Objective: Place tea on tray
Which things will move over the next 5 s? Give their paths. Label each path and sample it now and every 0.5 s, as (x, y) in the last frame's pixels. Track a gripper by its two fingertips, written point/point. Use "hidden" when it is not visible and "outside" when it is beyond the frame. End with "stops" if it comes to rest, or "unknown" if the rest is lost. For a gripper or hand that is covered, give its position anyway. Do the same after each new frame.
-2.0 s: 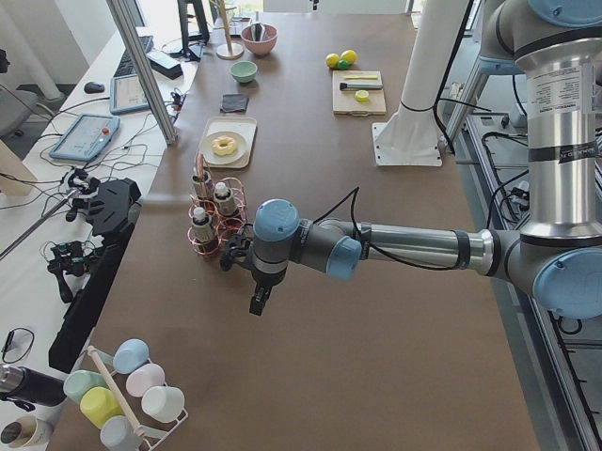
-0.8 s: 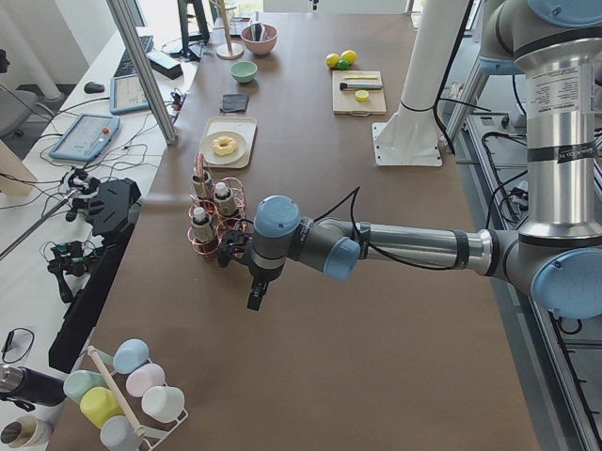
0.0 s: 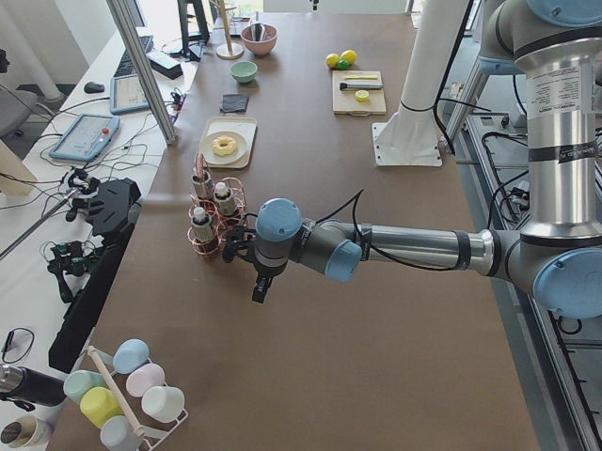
robot's left gripper: (260, 296)/(271, 266) (263, 296)/(275, 266) (264, 295)/(275, 265) (264, 295)/(275, 265) (263, 294)/(274, 265) (263, 294)/(274, 264) (264, 295)/(275, 265) (266, 300)/(278, 270) (269, 305)/(280, 274) (267, 296)/(277, 265) (256, 256)/(262, 226)

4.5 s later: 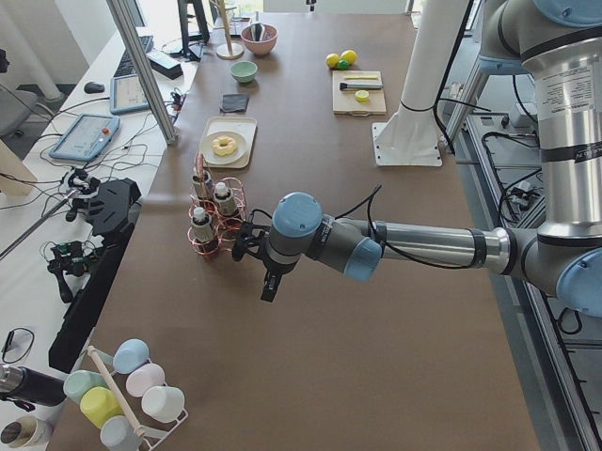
robot's left gripper: (266, 294)/(276, 263) (255, 254)/(261, 224) (246, 232)/(249, 206) (239, 208)/(242, 185) (237, 200)/(240, 180) (229, 199)/(234, 181) (220, 198)/(225, 180) (216, 198)/(220, 181) (216, 194)/(219, 185) (215, 194)/(217, 186) (205, 184)/(207, 177)

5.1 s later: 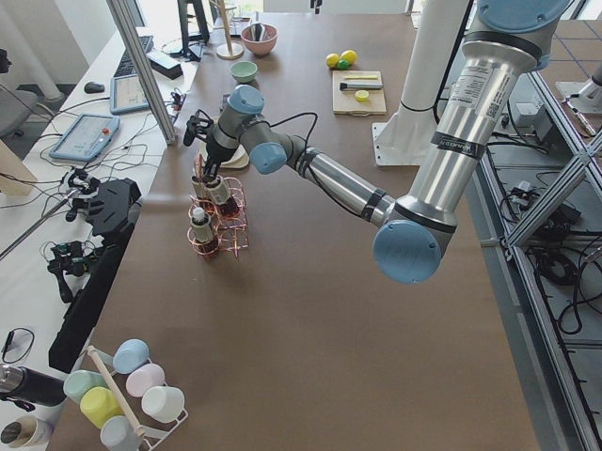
tea bottle with white cap: (221, 195) (230, 176) (239, 156) (254, 140) (274, 126) (288, 120) (295, 123) (299, 125) (301, 125) stops
robot's left gripper: (204, 182)/(206, 174) (206, 163)/(207, 154) (214, 143)/(215, 135) (243, 115)/(245, 109) (266, 99)/(268, 94) (279, 101)/(281, 96) (289, 105)/(291, 100) (291, 106)/(293, 102) stops

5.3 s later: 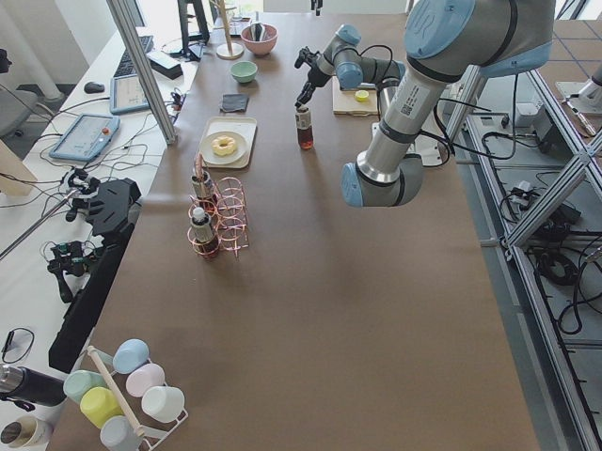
robot's left gripper: (296, 108)/(298, 103) (297, 108)/(299, 103) (298, 108)/(299, 103) (297, 110)/(301, 100) (288, 107)/(292, 96) (258, 124)/(265, 112) (237, 165)/(249, 148) (241, 210)/(255, 187) (246, 224)/(259, 200) (242, 234)/(255, 210) (241, 237)/(254, 212)
robot's right gripper: (318, 19)/(313, 14) (318, 20)/(313, 14) (318, 20)/(313, 14) (318, 19)/(313, 14) (317, 19)/(311, 13) (315, 18)/(310, 13) (311, 16)/(307, 10) (306, 13)/(302, 8) (301, 38)/(300, 35) (310, 74)/(309, 67) (316, 100)/(316, 90)

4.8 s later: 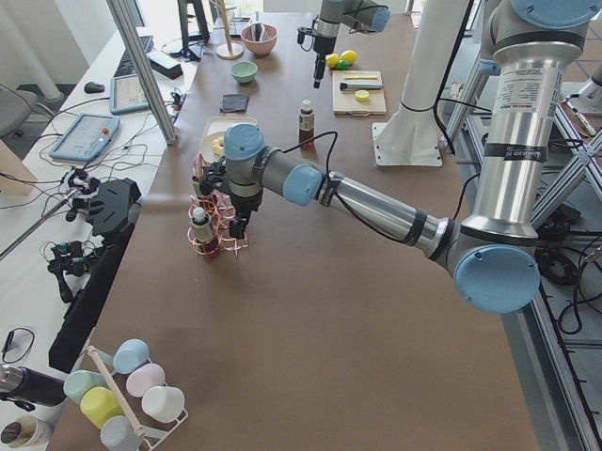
tea bottle with white cap: (307, 127) (307, 127) (307, 127) (307, 127) (307, 127) (306, 126) (303, 125) (299, 123) (275, 116) (252, 110) (231, 105)
robot's left gripper: (241, 237)/(254, 212) (241, 235)/(254, 210) (243, 235)/(256, 210) (245, 236)/(258, 211) (245, 236)/(258, 211) (247, 239)/(260, 213) (249, 242)/(262, 216) (250, 242)/(263, 216) (250, 243)/(263, 217) (250, 244)/(264, 218) (254, 245)/(267, 219)
robot's right gripper: (316, 91)/(316, 82) (313, 106)/(313, 96) (308, 110)/(308, 99) (307, 110)/(307, 101) (307, 111)/(308, 103) (307, 111)/(307, 105) (307, 111)/(307, 107) (300, 105)/(300, 100) (278, 86)/(279, 82) (247, 82)/(249, 78) (228, 87)/(230, 83)

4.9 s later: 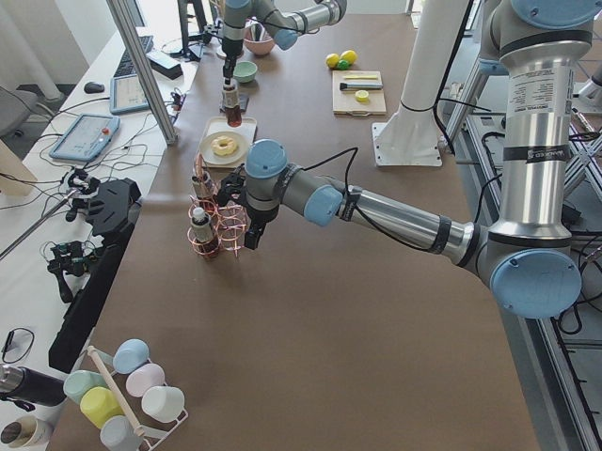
robot's left gripper: (254, 246)/(267, 220) (256, 245)/(268, 218) (257, 246)/(269, 219) (257, 245)/(268, 219) (256, 246)/(267, 219) (254, 248)/(265, 221) (249, 260)/(258, 233) (241, 272)/(253, 244) (230, 285)/(244, 257) (220, 317)/(235, 284) (220, 347)/(234, 311)
robot's right gripper: (229, 87)/(231, 83) (225, 90)/(227, 86) (226, 91)/(227, 87) (227, 92)/(228, 88) (227, 92)/(229, 87) (229, 89)/(233, 78) (259, 66)/(260, 56) (286, 43)/(285, 34) (296, 22)/(292, 15) (300, 13)/(296, 5) (300, 9)/(295, 1)

